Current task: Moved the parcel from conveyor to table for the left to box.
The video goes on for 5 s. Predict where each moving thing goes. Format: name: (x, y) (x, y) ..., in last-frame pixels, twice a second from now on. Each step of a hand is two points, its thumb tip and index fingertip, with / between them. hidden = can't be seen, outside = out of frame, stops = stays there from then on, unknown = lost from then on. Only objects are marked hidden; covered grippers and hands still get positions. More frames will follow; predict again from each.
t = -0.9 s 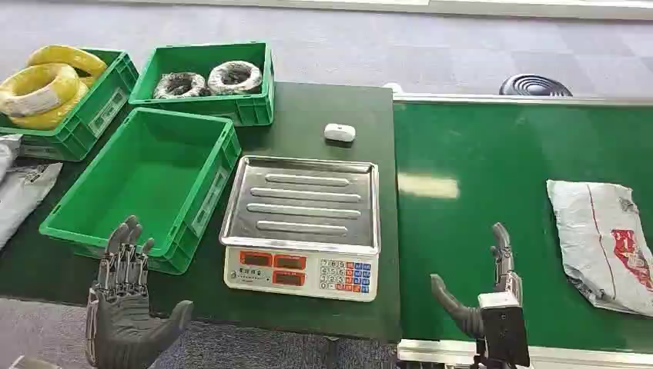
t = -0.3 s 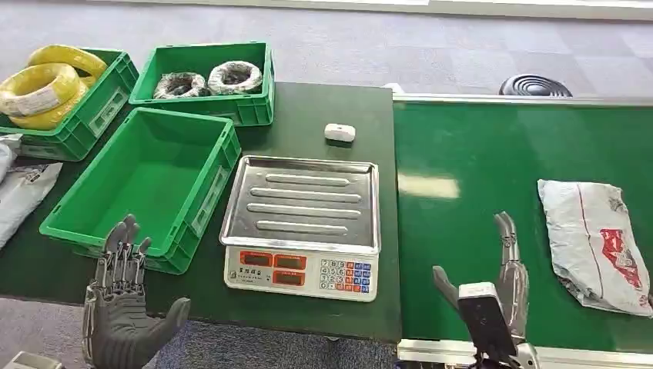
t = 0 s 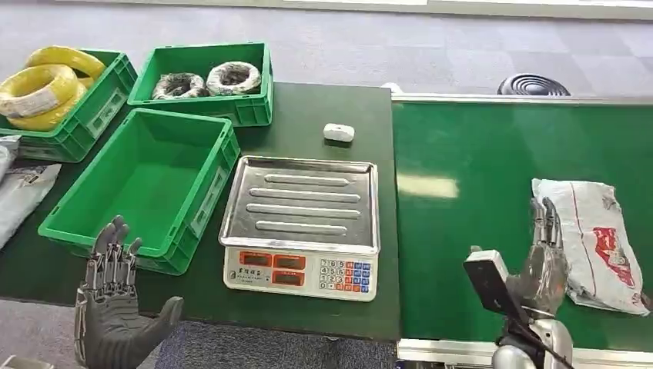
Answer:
white plastic parcel with red print: (588, 245) (580, 244) (579, 235) (571, 139) (435, 139) (313, 172) (282, 198) (286, 202) (290, 207) (296, 209) (304, 209)
left robot hand: (178, 300)/(138, 241) (167, 295)/(131, 241) (169, 294)/(131, 243) (157, 292)/(116, 245) (156, 290)/(116, 239) (152, 281)/(111, 227) (162, 263)/(123, 212) (207, 249)/(180, 196) (251, 235)/(237, 180) (277, 226)/(273, 183) (289, 221)/(296, 199)
right robot hand: (474, 249)/(535, 201) (554, 254)/(594, 230) (568, 262)/(591, 257) (562, 181)/(583, 171) (460, 178)/(473, 160) (364, 202)/(361, 176) (339, 219)/(330, 183) (354, 222)/(362, 171) (368, 224)/(394, 160) (376, 227)/(415, 156) (380, 230)/(427, 159)

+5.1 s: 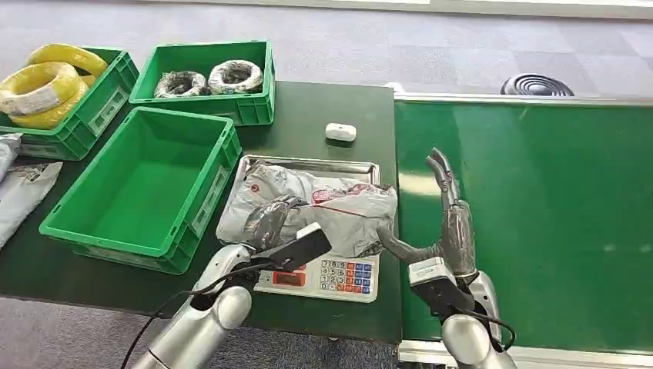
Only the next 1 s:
white plastic parcel with red print: (305, 209) (270, 191) (171, 121)
left robot hand: (292, 220)/(300, 202) (250, 192)/(243, 169) (135, 138)/(122, 120)
right robot hand: (381, 230)/(430, 159) (385, 244)/(436, 175) (394, 257)/(448, 193)

